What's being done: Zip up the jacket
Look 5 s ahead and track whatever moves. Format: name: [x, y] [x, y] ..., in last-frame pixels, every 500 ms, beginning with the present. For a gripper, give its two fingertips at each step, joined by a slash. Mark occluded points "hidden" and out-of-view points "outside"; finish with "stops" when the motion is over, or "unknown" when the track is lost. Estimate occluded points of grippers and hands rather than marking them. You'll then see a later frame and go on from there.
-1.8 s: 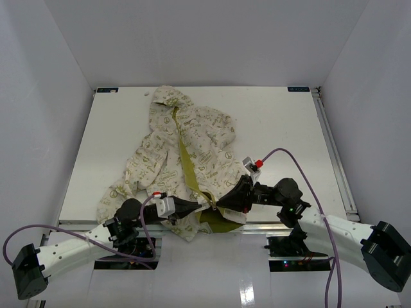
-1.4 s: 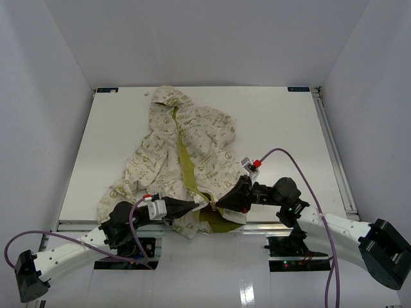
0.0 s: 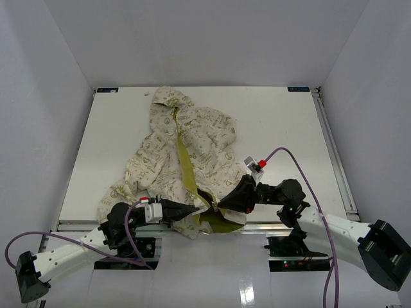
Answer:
robot's left gripper: [199, 208]/[199, 208] [200, 208]/[200, 208] [200, 208]/[200, 208] [201, 208]/[201, 208] [201, 208]/[201, 208] [203, 209]/[203, 209] [203, 211]/[203, 211] [204, 214]/[204, 214] stops

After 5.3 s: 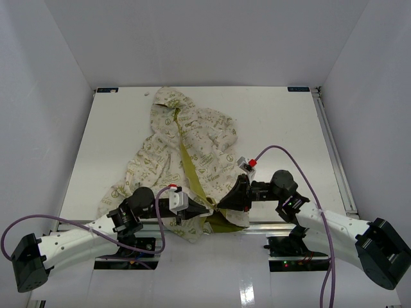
robot's left gripper: [209, 210]/[209, 210] [207, 202]/[208, 210] [208, 198]/[212, 211] [212, 201]/[213, 202] [213, 203]/[213, 203] [215, 208]/[215, 208] [216, 210]/[216, 210] [218, 211]/[218, 211] [219, 210]/[219, 210] [220, 209]/[220, 209] [214, 211]/[214, 211]
robot's right gripper: [217, 205]/[217, 205] [217, 202]/[217, 202] [217, 200]/[217, 200] [217, 199]/[217, 199] [217, 199]/[217, 199] [218, 200]/[218, 200] [218, 201]/[218, 201] [218, 200]/[218, 200] [217, 197]/[217, 197] [217, 196]/[217, 196] [217, 184]/[221, 176]

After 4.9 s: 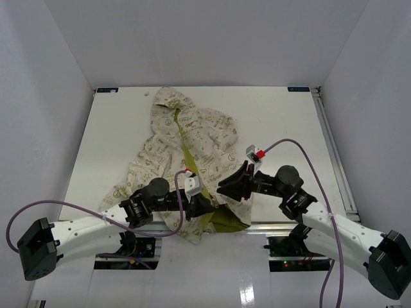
robot's left gripper: [216, 209]/[216, 209] [214, 215]/[214, 215] [211, 219]/[211, 219] stops
robot's right gripper: [216, 189]/[218, 183] [220, 166]/[232, 152] [219, 186]/[228, 164] [215, 220]/[217, 203] [215, 222]/[216, 207] [211, 220]/[213, 208] [211, 220]/[212, 209] [209, 218]/[211, 210] [209, 215]/[210, 211] stops

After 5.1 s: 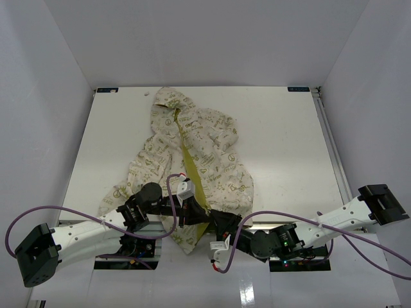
robot's left gripper: [211, 219]/[211, 219] [211, 220]/[211, 220] [209, 211]/[209, 211] [208, 208]/[208, 208] [205, 209]/[207, 214] [192, 190]/[200, 201] [179, 181]/[190, 190] [181, 185]/[190, 193] [182, 184]/[191, 193] [189, 188]/[191, 191] [185, 187]/[191, 193]
robot's right gripper: [209, 213]/[210, 211] [208, 211]/[208, 211] [204, 198]/[204, 198] [202, 194]/[202, 194] [199, 193]/[199, 193] [192, 189]/[192, 189] [191, 188]/[191, 188] [193, 182]/[193, 182] stops

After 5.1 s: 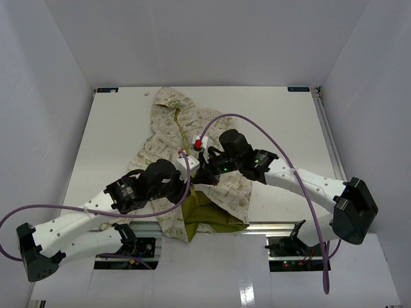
robot's left gripper: [186, 189]/[190, 192] [188, 193]/[188, 193] [184, 196]/[184, 196] [185, 190]/[191, 199] [182, 167]/[191, 176] [180, 167]/[187, 178] [180, 167]/[186, 175] [186, 173]/[186, 173] [184, 174]/[184, 174] [184, 170]/[184, 170] [176, 163]/[176, 163]
robot's right gripper: [192, 181]/[192, 181] [188, 181]/[188, 181] [181, 182]/[181, 182] [185, 177]/[185, 177] [189, 169]/[189, 169] [187, 165]/[187, 165] [188, 165]/[188, 165] [188, 165]/[188, 165] [189, 173]/[189, 173] [190, 174]/[190, 174] [195, 131]/[195, 131]

